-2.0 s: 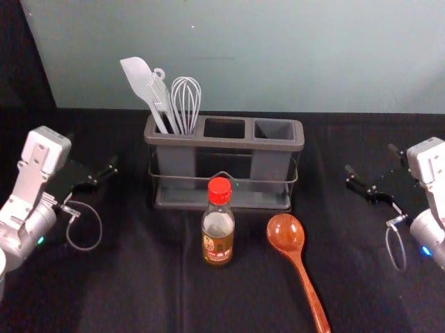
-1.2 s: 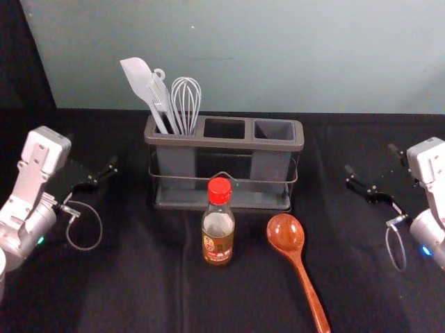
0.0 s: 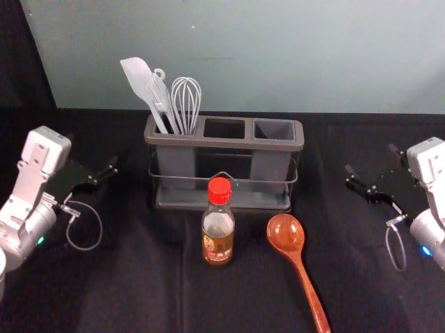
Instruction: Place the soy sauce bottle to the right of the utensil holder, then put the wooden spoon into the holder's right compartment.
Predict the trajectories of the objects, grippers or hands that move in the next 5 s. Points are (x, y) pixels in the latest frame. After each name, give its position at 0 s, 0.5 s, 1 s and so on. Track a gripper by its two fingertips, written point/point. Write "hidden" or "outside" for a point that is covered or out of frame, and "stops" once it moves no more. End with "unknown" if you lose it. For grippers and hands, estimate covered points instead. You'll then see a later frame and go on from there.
soy sauce bottle with red cap: (218, 223) (218, 223) (218, 223) (218, 223) (218, 223) (218, 223) (218, 223) (218, 223) (218, 223) (218, 224) (253, 213)
robot's right gripper: (348, 170)/(387, 149) (362, 168)/(405, 147) (355, 195)/(391, 169) (292, 226)/(322, 192) (237, 226)/(266, 187) (208, 219)/(239, 180) (197, 213)/(227, 175) (195, 212)/(225, 175) (200, 204)/(218, 181) (204, 200)/(216, 185) (238, 188)/(250, 173)

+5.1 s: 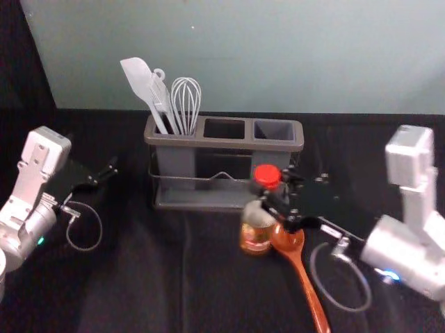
soy sauce bottle with red cap: (260, 211) (335, 194) (355, 178) (342, 168) (339, 169) stops
robot's right gripper: (254, 185)/(267, 171) (342, 165)/(356, 153) (357, 147)/(372, 138) (340, 136)/(354, 128) (337, 139)/(351, 132) (333, 141)/(346, 134) (326, 146)/(350, 133) (321, 149)/(357, 130) (333, 128)/(372, 106) (313, 129)/(353, 96) (266, 198)/(306, 167)

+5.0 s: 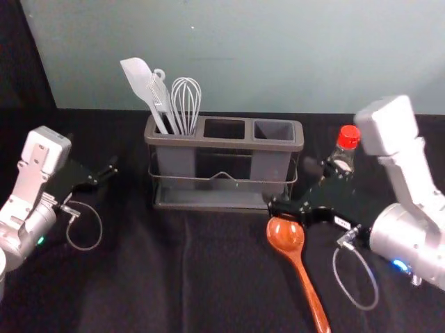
wooden spoon: (298, 267) (298, 267) (298, 267) (301, 266) (312, 261) (310, 263) (310, 264) (310, 264) (310, 263) (309, 260) (302, 229)
robot's right gripper: (266, 198)/(306, 167) (271, 237)/(310, 214) (268, 237)/(307, 219) (262, 238)/(299, 220) (262, 239)/(299, 221) (265, 235)/(302, 217) (263, 238)/(300, 219) (262, 239)/(299, 221) (265, 238)/(296, 222) (264, 232)/(294, 216) (258, 200)/(287, 178)

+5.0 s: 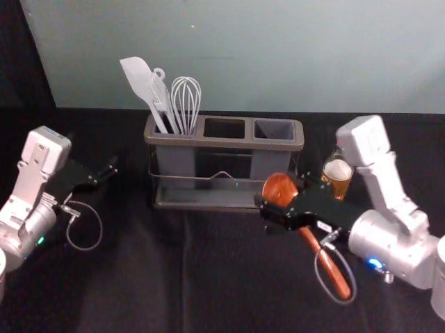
wooden spoon: (302, 229) (298, 178) (293, 128) (284, 93) (272, 69) (263, 57) (261, 63) (264, 73) (273, 90) (282, 106) (282, 121)
robot's right gripper: (258, 200)/(287, 178) (266, 156)/(296, 129) (260, 90)/(295, 66) (240, 41)/(279, 22) (225, 21)/(265, 2) (223, 20)/(261, 2) (222, 24)/(259, 8) (227, 39)/(262, 22) (243, 50)/(279, 33) (255, 68)/(291, 51) (261, 85)/(295, 69)

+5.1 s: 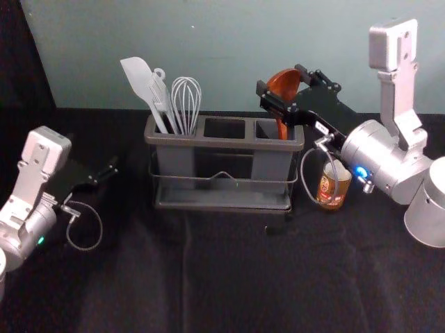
wooden spoon: (282, 124) (277, 130) (270, 132) (266, 131) stops
robot's right gripper: (259, 88)/(293, 73) (253, 99)/(286, 84) (252, 100)/(288, 83) (250, 101)/(291, 82) (261, 94)/(305, 73) (294, 115)/(345, 96) (325, 154)/(378, 139) (338, 185)/(388, 175) (332, 200)/(381, 191) stops

